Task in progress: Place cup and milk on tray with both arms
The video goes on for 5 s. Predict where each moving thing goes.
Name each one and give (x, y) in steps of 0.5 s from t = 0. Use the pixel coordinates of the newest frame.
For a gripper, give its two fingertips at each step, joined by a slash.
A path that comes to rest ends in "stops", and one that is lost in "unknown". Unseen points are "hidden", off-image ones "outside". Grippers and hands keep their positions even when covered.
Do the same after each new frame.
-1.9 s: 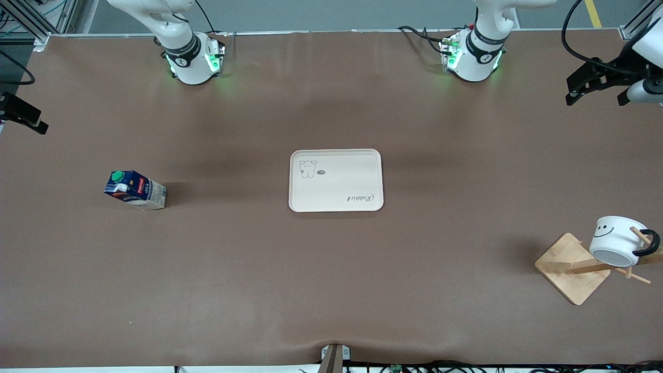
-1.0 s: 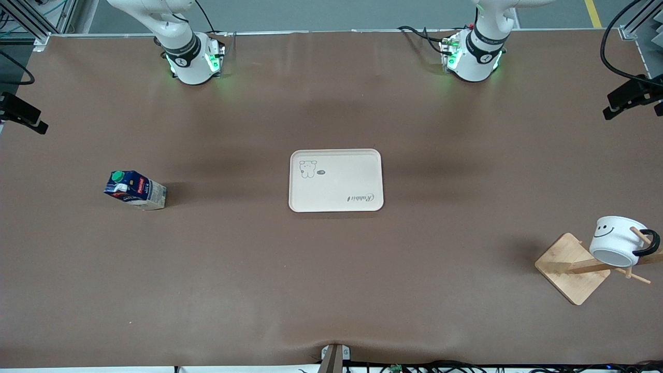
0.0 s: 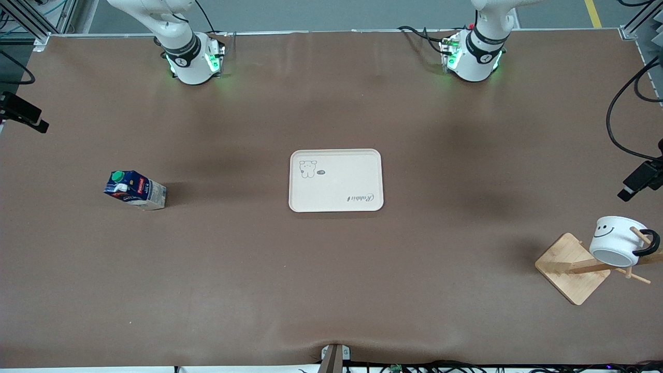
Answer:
white smiley mug: (621, 241) (621, 241) (621, 241) (621, 241) (621, 241) (621, 244) (621, 239) (618, 237) (611, 233) (590, 224) (545, 217)
robot's left gripper: (625, 198)/(652, 188) (620, 207)/(640, 197) (617, 216)/(636, 213) (621, 227)/(638, 224) (612, 233)/(628, 231) (609, 237)/(619, 235) (611, 238)/(614, 238) (608, 239)/(609, 239) (599, 234)/(600, 234) (575, 221)/(576, 221) (535, 215)/(536, 215)
robot's right gripper: (1, 124)/(45, 129) (1, 124)/(45, 129) (1, 124)/(45, 129) (1, 124)/(45, 129) (1, 124)/(45, 129) (1, 124)/(45, 129) (1, 124)/(45, 129) (5, 128)/(48, 133) (5, 129)/(48, 134) (9, 134)/(51, 138) (36, 157)/(74, 161)

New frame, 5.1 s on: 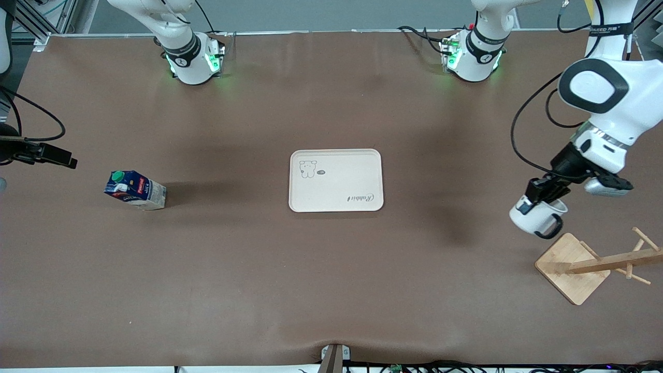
white smiley mug: (537, 217) (481, 202) (432, 188) (385, 174) (368, 169) (364, 167) (363, 167) (363, 167) hidden hidden (363, 167)
blue milk carton: (136, 190) (136, 190) (136, 190) (136, 190) (136, 190) (136, 190) (137, 190) (138, 190) (145, 185) (183, 180) (251, 174)
robot's left gripper: (526, 213)/(527, 213) (468, 199)/(470, 199) (416, 183)/(417, 182) (368, 169)/(370, 168) (353, 168)/(354, 167) (351, 174)/(352, 173) (349, 174)/(350, 174) (347, 177)/(355, 173) (339, 185)/(363, 173) (359, 192)/(387, 177) (428, 190)/(464, 176)
robot's right gripper: (36, 160)/(74, 164) (37, 163)/(76, 166) (62, 170)/(99, 172) (89, 173)/(122, 175) (93, 176)/(126, 178) (91, 181)/(123, 183) (102, 188)/(132, 189) (114, 185)/(135, 186) (116, 180)/(137, 179) (161, 174)/(182, 173) (229, 164)/(250, 166)

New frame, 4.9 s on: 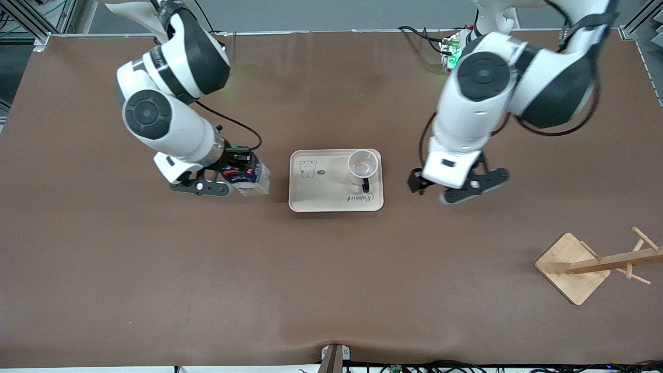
blue milk carton: (246, 174) (294, 173) (300, 173) (306, 174) (312, 174) stops
robot's left gripper: (420, 191)/(455, 177) (496, 182)/(536, 171) (550, 165)/(598, 160) (579, 134)/(629, 131) (575, 127)/(623, 124) (564, 126)/(611, 124) stops
robot's right gripper: (224, 164)/(245, 166) (276, 164)/(296, 166) (295, 162)/(315, 164) (296, 165)/(315, 168) (299, 171)/(318, 173) (300, 171)/(318, 173) (296, 170)/(323, 174) (295, 171)/(325, 175) (297, 171)/(327, 174) (294, 171)/(326, 175) (270, 175)/(304, 182)

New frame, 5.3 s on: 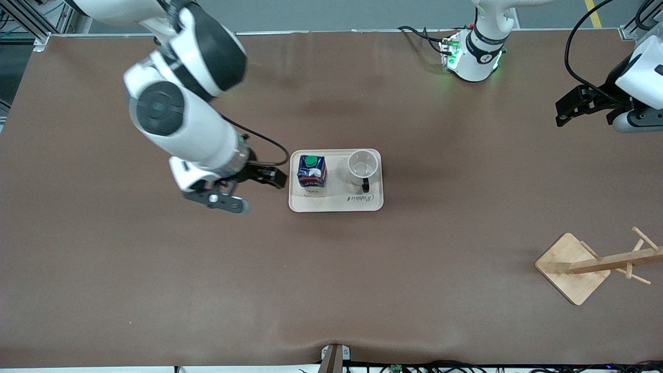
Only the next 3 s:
robot's right gripper: (242, 175)/(277, 184) (180, 160)/(215, 173) (108, 148)/(147, 158) (53, 137)/(96, 144) (28, 131)/(71, 137) (21, 120)/(63, 128) (17, 120)/(60, 127)

